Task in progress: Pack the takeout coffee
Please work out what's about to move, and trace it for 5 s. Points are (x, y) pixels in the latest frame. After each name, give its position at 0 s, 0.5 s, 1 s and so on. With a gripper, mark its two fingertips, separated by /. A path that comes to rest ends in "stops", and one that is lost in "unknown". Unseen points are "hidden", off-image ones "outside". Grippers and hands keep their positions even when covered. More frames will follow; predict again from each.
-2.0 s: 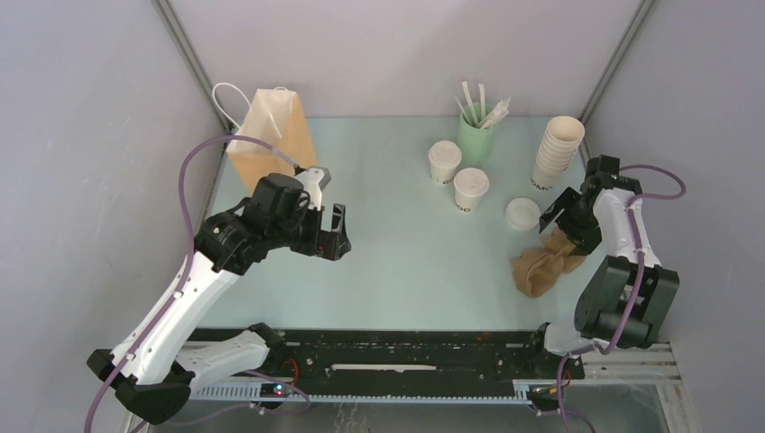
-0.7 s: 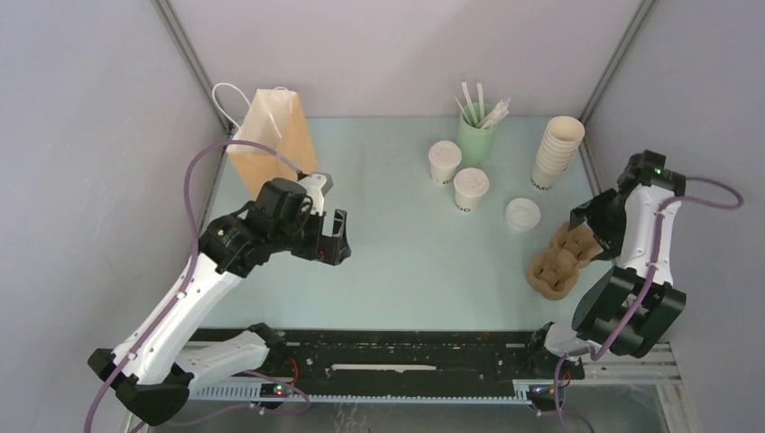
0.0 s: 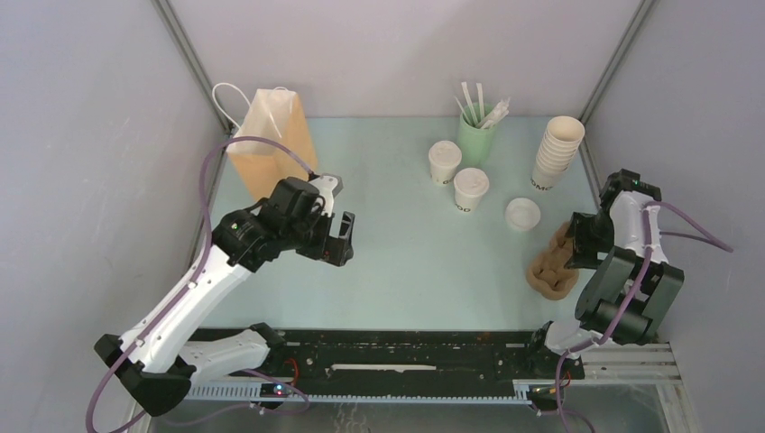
brown pulp cup carrier: (564, 258) (564, 258) (564, 258) (564, 262) (569, 258) (578, 250) (587, 240) (541, 227) (490, 230) (481, 242) (480, 240)
robot's left gripper: (317, 242)/(351, 253) (314, 240)/(349, 252) (311, 241)/(346, 253) (312, 242)/(347, 253) (314, 242)/(349, 254) (316, 242)/(350, 254) (319, 241)/(353, 253) (318, 214)/(354, 224) (249, 122)/(285, 102) (194, 110)/(219, 81) (218, 110)/(228, 99)
robot's right gripper: (569, 239)/(568, 267) (568, 245)/(566, 270) (567, 250)/(565, 264) (574, 256)/(572, 269) (577, 243)/(576, 256) (588, 239)/(589, 253) (584, 231)/(585, 245) (546, 215)/(555, 226) (475, 226)/(486, 227) (482, 246)/(493, 244) (479, 240)/(490, 238)

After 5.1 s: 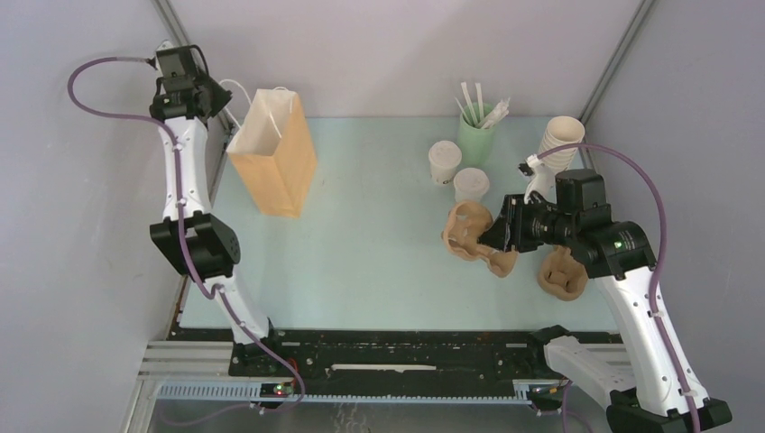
brown paper bag: (274, 152) (310, 157) (355, 232) (353, 240) (351, 244) (350, 244) (346, 243) (352, 230) (369, 224) (376, 229) (398, 243)
brown pulp cup carrier: (480, 238) (480, 224) (455, 227) (413, 262) (399, 271) (394, 273) (382, 260) (376, 251) (387, 244) (390, 245) (402, 252)
robot's left gripper: (223, 100)/(226, 96) (317, 118)/(317, 118) (369, 214)/(369, 214) (367, 219)/(367, 219) (365, 224)/(365, 224) (366, 221)/(366, 221) (367, 226)/(367, 226) (369, 219)/(369, 219) (371, 220)/(371, 220) (377, 221)/(377, 221) (390, 214)/(390, 214)
robot's right gripper: (481, 238)/(492, 237) (482, 224)/(493, 221) (458, 226)/(465, 216) (421, 274)/(420, 259) (401, 269)/(399, 254) (400, 279)/(398, 264) (387, 259)/(388, 244) (379, 253)/(381, 238) (391, 239)/(395, 225) (389, 242)/(393, 227) (401, 245)/(407, 230)

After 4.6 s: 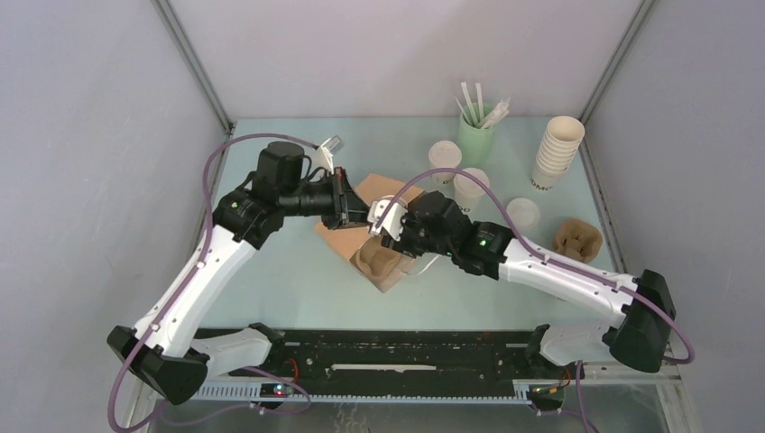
brown paper bag: (377, 231) (406, 247) (409, 248) (407, 244) (405, 240) (404, 237) (401, 233) (398, 230) (398, 214) (378, 235) (386, 234)
brown pulp cup carrier: (390, 245) (406, 255) (408, 259) (406, 248) (404, 237) (405, 229) (402, 223) (399, 220) (404, 212) (375, 243) (388, 244)
robot's left gripper: (381, 221)/(381, 221) (390, 217)/(390, 217) (380, 216)/(380, 216) (374, 201)/(374, 201) (376, 193)/(376, 193) (376, 193)/(376, 193) (370, 191)/(370, 191) (366, 189)/(366, 189) (347, 169)/(347, 169) (343, 195)/(343, 195) (332, 205)/(332, 205)
robot's right gripper: (389, 240)/(394, 226) (409, 250)/(414, 234) (412, 258)/(416, 243) (409, 238)/(413, 224) (409, 239)/(417, 219) (394, 219)/(414, 185) (449, 166)/(482, 178) (406, 184)/(431, 205) (409, 157)/(409, 157) (420, 204)/(420, 204) (403, 181)/(403, 181)

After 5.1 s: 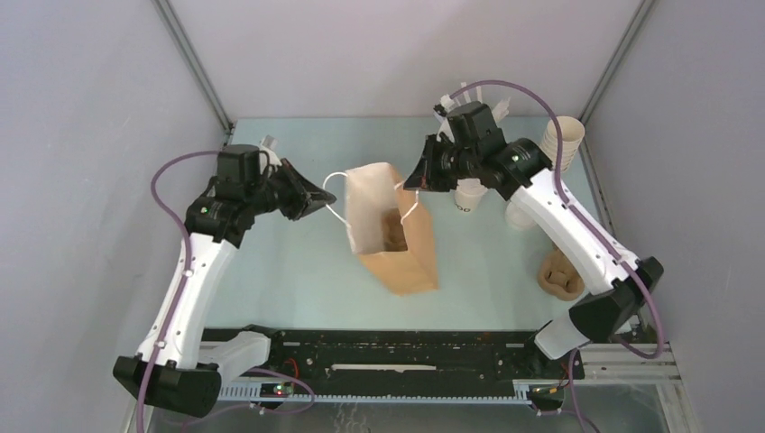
brown paper bag: (392, 230) (391, 213) (353, 246) (388, 195) (380, 207) (366, 206) (365, 201) (371, 206) (378, 212) (379, 229) (370, 211)
brown pulp cup carrier: (397, 239) hidden (347, 263) (397, 207) (388, 215) (371, 224) (373, 220) (373, 225) (373, 229) (375, 243) (362, 221)
robot's left gripper: (333, 197)/(333, 197) (323, 178)/(323, 178) (325, 211)/(325, 211) (323, 188)/(323, 188) (330, 209)/(330, 209) (316, 131)/(316, 131) (319, 134)/(319, 134) (339, 207)/(339, 207) (315, 127)/(315, 127) (337, 210)/(337, 210) (333, 165)/(333, 165)
robot's right gripper: (405, 187)/(405, 187) (397, 158)/(397, 158) (405, 208)/(405, 208) (419, 178)/(419, 178) (408, 175)/(408, 175) (403, 130)/(403, 130) (399, 138)/(399, 138) (418, 219)/(418, 219) (436, 143)/(436, 143) (421, 205)/(421, 205) (408, 173)/(408, 173)

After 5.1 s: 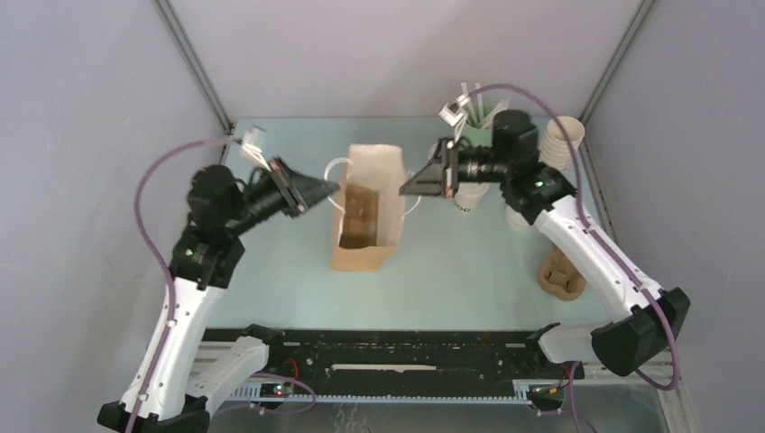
brown paper bag: (368, 208) (359, 233) (364, 233) (366, 232) (366, 232) (364, 231) (359, 228) (354, 224) stops
brown pulp cup carrier: (360, 218) (360, 237) (368, 244) (369, 245) (369, 245) (367, 244) (363, 242) (359, 239) stops
robot's left gripper: (340, 185)/(340, 185) (338, 241)/(338, 241) (331, 187)/(331, 187) (320, 185)/(320, 185) (317, 192)/(317, 192) (302, 195)/(302, 195) (302, 203)/(312, 195) (300, 209)/(317, 196) (300, 211)/(319, 197) (300, 213)/(320, 198) (287, 235)/(313, 211)
robot's right gripper: (400, 191)/(400, 191) (388, 235)/(388, 235) (399, 222)/(399, 222) (430, 214)/(455, 207) (490, 184)/(525, 190) (464, 177)/(497, 183) (462, 183)/(494, 183) (459, 179)/(490, 178) (457, 177)/(488, 175) (458, 179)/(486, 177) (456, 178)/(482, 177)

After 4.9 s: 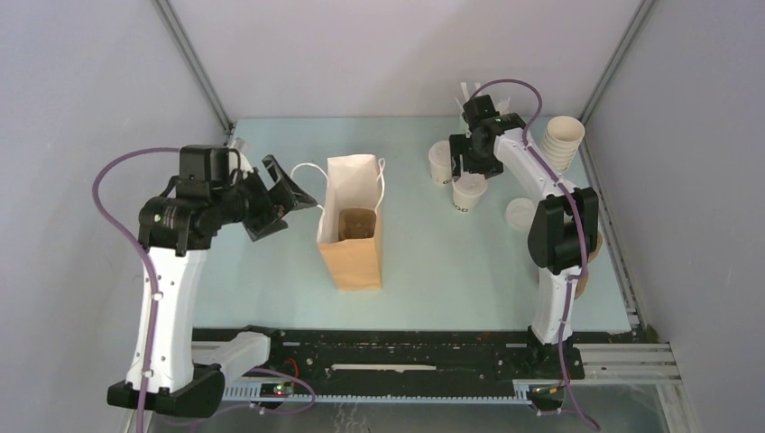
brown paper bag: (351, 222) (351, 222) (352, 222) (354, 219) (354, 217) (356, 207) (358, 201) (355, 216) (352, 231) (348, 235) (345, 237)
brown pulp cup carrier: (356, 238) (356, 238) (356, 237) (356, 233) (355, 231) (348, 218) (344, 207) hidden hidden hidden hidden
white lidded coffee cup: (467, 191) (463, 198) (464, 199) (462, 197) (461, 197) (462, 195) (461, 195) (452, 201) (443, 208) (404, 240) (374, 258)
robot's left gripper: (288, 223)/(314, 202) (306, 276)/(322, 243) (349, 244)/(356, 219) (347, 235)/(350, 221) (348, 242)/(350, 230) (348, 233)/(348, 233) (340, 202)/(340, 202) (315, 244)/(315, 244) (305, 252)/(305, 252) (305, 262)/(305, 262) (303, 267)/(303, 267)
robot's right gripper: (457, 179)/(483, 177) (453, 185)/(479, 183) (456, 185)/(482, 184) (456, 183)/(482, 183) (455, 183)/(481, 183) (455, 183)/(481, 183) (458, 180)/(484, 180) (451, 178)/(478, 176) (442, 197)/(468, 185) (426, 260)/(433, 220) (388, 279)/(378, 245)

